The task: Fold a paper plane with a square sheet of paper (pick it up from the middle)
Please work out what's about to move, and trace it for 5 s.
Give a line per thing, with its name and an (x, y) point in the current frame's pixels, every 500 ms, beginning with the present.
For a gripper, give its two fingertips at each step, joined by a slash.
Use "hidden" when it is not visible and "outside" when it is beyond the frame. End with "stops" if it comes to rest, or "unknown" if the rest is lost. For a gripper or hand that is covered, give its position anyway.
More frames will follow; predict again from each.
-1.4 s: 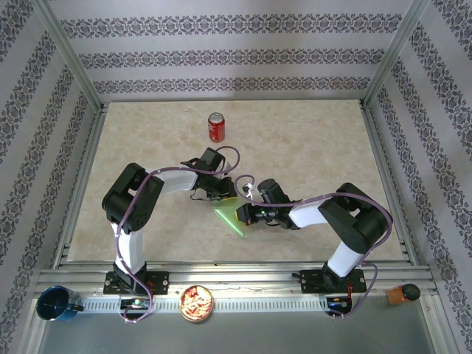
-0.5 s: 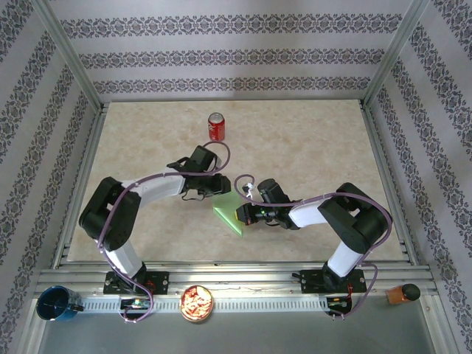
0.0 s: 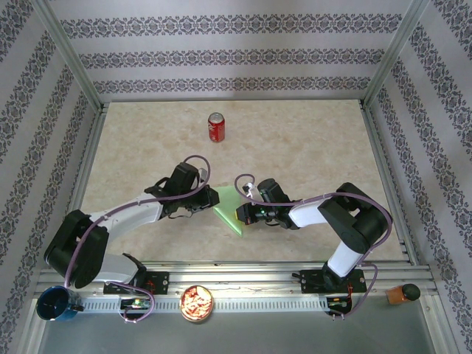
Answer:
robot's left gripper: (217, 201)/(219, 200) (224, 195)/(227, 194) (225, 198)/(226, 198) (225, 198)/(227, 197) (225, 198)/(227, 197) (225, 197)/(227, 196) (225, 197)/(227, 197) (225, 197)/(227, 197) (225, 197)/(227, 196) (225, 192)/(225, 192) (229, 207)/(230, 207)

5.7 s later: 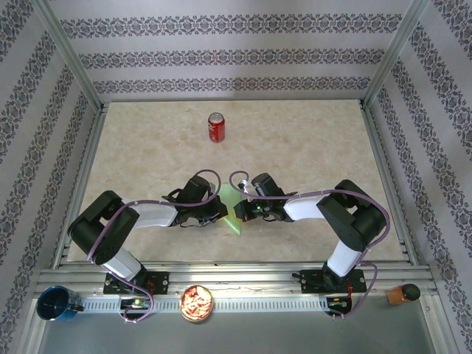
robot's right gripper: (234, 212)/(235, 212) (234, 212)/(235, 212) (234, 203)/(239, 203) (228, 224)/(229, 224) (229, 226)/(230, 226) (234, 229)/(234, 229) (228, 226)/(229, 226) (229, 230)/(230, 230) (230, 231)/(231, 231) (239, 240)/(240, 240) (229, 221)/(230, 222)

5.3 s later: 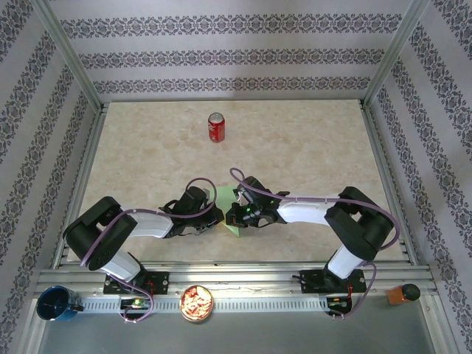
light green paper sheet: (225, 207) (225, 207) (228, 206) (222, 206) (217, 206) (217, 206) (218, 207) (218, 207) (222, 207) (231, 206) (235, 206)
robot's left gripper: (223, 218)/(223, 218) (222, 218)/(223, 218) (227, 217)/(227, 217) (216, 217)/(216, 217) (203, 214)/(204, 213) (216, 214)/(217, 213) (215, 219)/(216, 219) (216, 219)/(216, 219) (218, 218)/(218, 218) (225, 213)/(225, 213) (229, 214)/(230, 214)
robot's right gripper: (226, 223)/(227, 223) (228, 227)/(229, 227) (229, 228)/(229, 228) (229, 228)/(230, 228) (230, 228)/(231, 228) (230, 228)/(231, 228) (223, 222)/(224, 222) (222, 226)/(222, 226) (236, 234)/(237, 234) (252, 221)/(253, 221) (246, 222)/(246, 222)

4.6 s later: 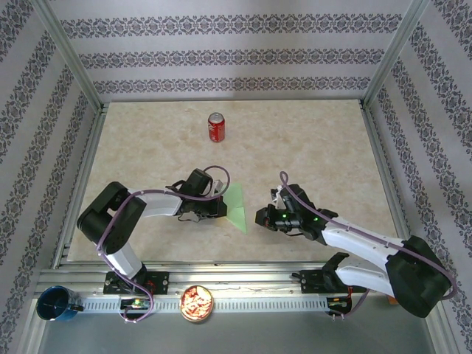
robot's left gripper: (226, 213)/(227, 213) (229, 214)/(230, 214) (232, 211)/(232, 211) (234, 223)/(234, 223) (229, 218)/(229, 218) (233, 216)/(233, 216) (221, 211)/(222, 210) (207, 206)/(209, 205) (210, 203)/(214, 202) (207, 205)/(213, 202) (204, 207)/(210, 203)
robot's right gripper: (254, 219)/(255, 220) (243, 221)/(243, 221) (239, 228)/(240, 228) (239, 228)/(240, 228) (239, 227)/(240, 227) (239, 227)/(240, 227) (239, 225)/(239, 226) (238, 226)/(238, 226) (248, 204)/(252, 206) (237, 207)/(241, 208) (237, 207)/(240, 209)

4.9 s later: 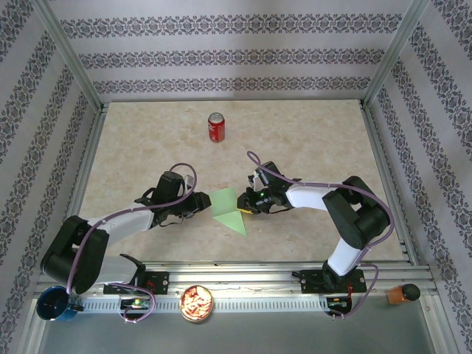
robot's left gripper: (205, 206)/(211, 203) (204, 207)/(210, 203) (208, 210)/(214, 206) (210, 210)/(215, 205) (212, 208)/(217, 204) (213, 207)/(218, 203) (213, 206)/(218, 202) (216, 202)/(220, 198) (219, 198)/(219, 198) (215, 194)/(215, 194) (213, 194)/(213, 194)
robot's right gripper: (237, 207)/(240, 209) (237, 210)/(241, 212) (239, 210)/(240, 210) (240, 207)/(241, 207) (240, 207)/(241, 207) (240, 207)/(240, 207) (240, 205)/(240, 205) (240, 206)/(240, 206) (243, 207)/(244, 208) (249, 211)/(257, 210) (231, 230)/(237, 223)

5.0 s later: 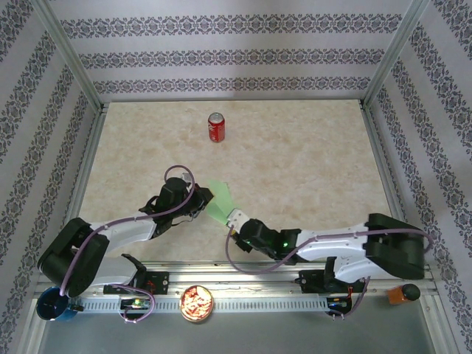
robot's left gripper: (213, 195)/(214, 195) (211, 195)/(211, 195) (211, 196)/(212, 196) (212, 196)/(212, 196) (205, 203)/(212, 196) (210, 199)/(213, 195) stops
robot's right gripper: (233, 229)/(239, 223) (228, 224)/(235, 215) (229, 222)/(234, 216) (229, 222)/(232, 218) (230, 218)/(231, 216) (229, 220)/(232, 217) (233, 224)/(237, 219) (233, 224)/(237, 219) (229, 222)/(235, 217) (231, 222)/(234, 219) (230, 221)/(231, 221)

